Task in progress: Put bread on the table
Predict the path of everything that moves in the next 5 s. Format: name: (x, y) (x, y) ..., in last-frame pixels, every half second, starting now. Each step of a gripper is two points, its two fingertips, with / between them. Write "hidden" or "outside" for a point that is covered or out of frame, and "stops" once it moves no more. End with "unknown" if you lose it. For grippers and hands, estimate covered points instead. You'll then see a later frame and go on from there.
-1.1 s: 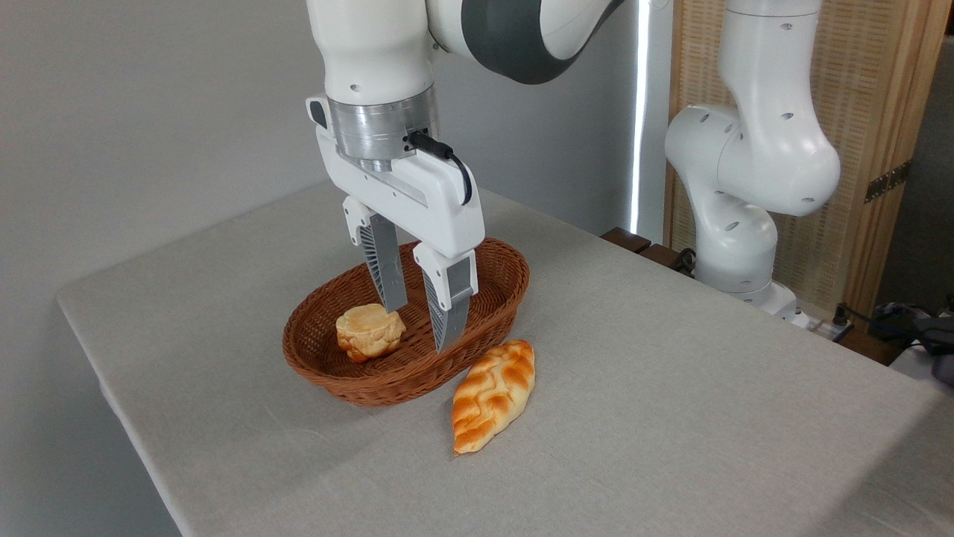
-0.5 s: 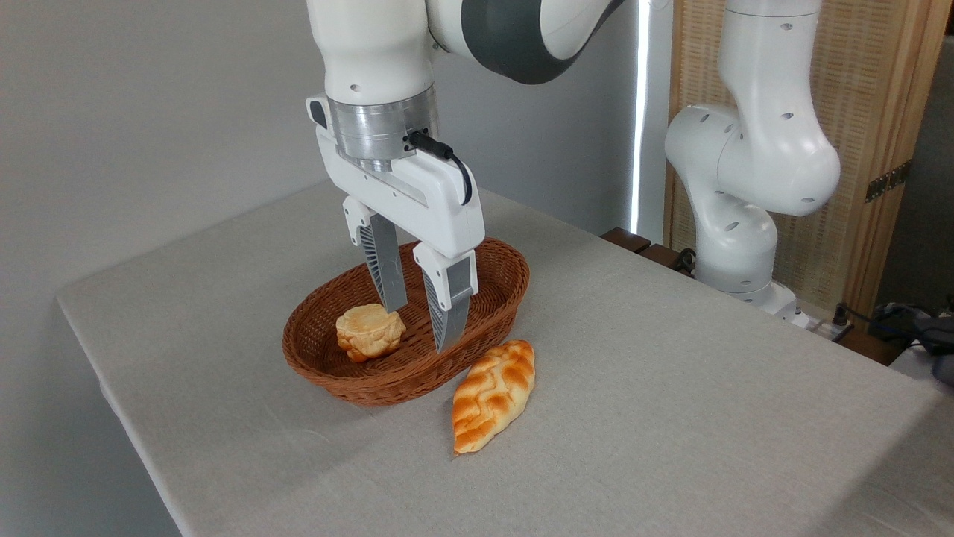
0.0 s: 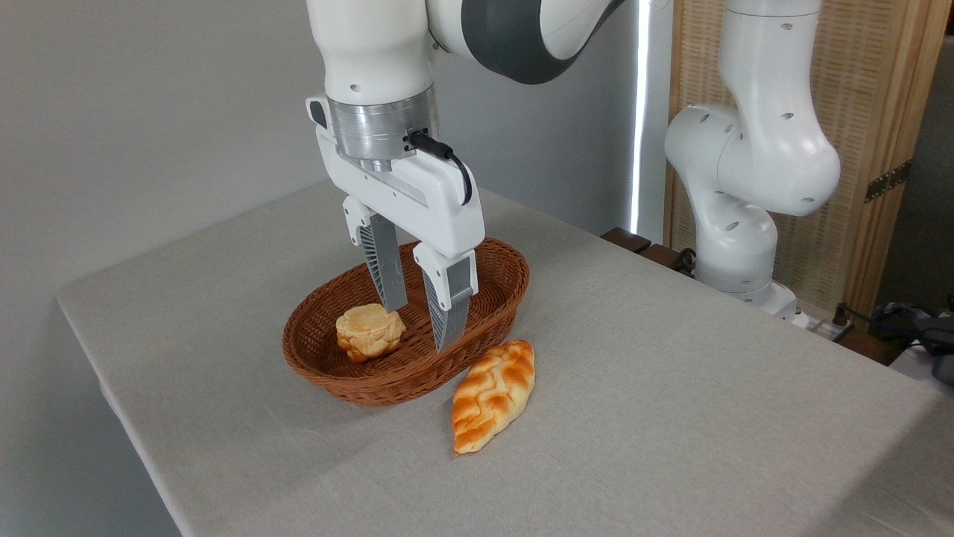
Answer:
round bread roll: (370, 333) (370, 333) (370, 333) (370, 333) (370, 333) (370, 333) (370, 333) (368, 334) (375, 348) (384, 366) (413, 402)
gripper: (396, 309)/(446, 348) (393, 308)/(441, 347) (371, 302)/(413, 340) (344, 293)/(376, 327) (352, 302)/(379, 335) (356, 310)/(383, 344) (357, 317)/(384, 351) (358, 317)/(380, 345) (363, 328)/(391, 357) (370, 343)/(405, 374) (384, 363)/(429, 395)

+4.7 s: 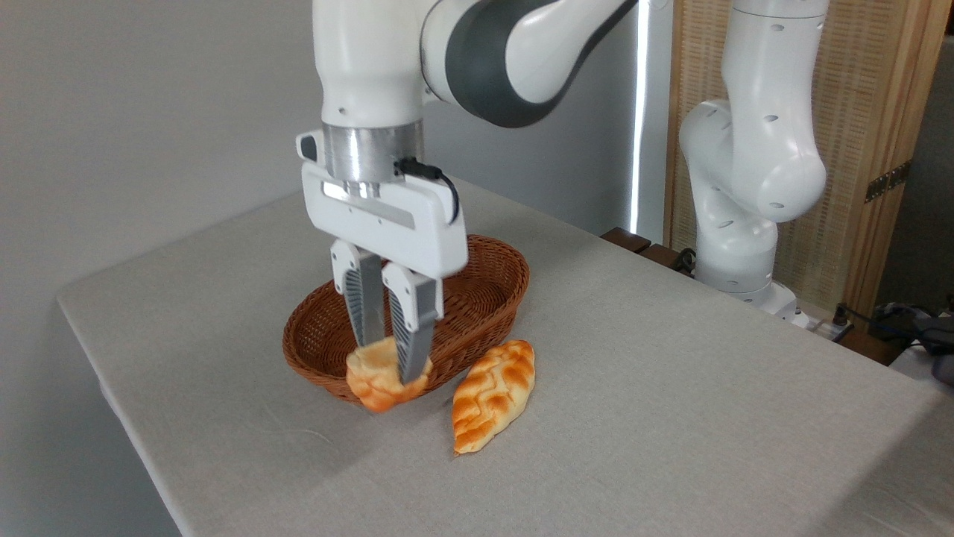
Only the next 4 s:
round bread roll: (388, 373) (430, 421) (473, 469) (473, 486) (443, 483) stops
gripper: (373, 349)/(411, 380) (392, 373)/(441, 405) (411, 396)/(470, 429) (396, 379)/(456, 414) (358, 336)/(413, 373) (371, 332)/(422, 370) (379, 330)/(429, 369) stops

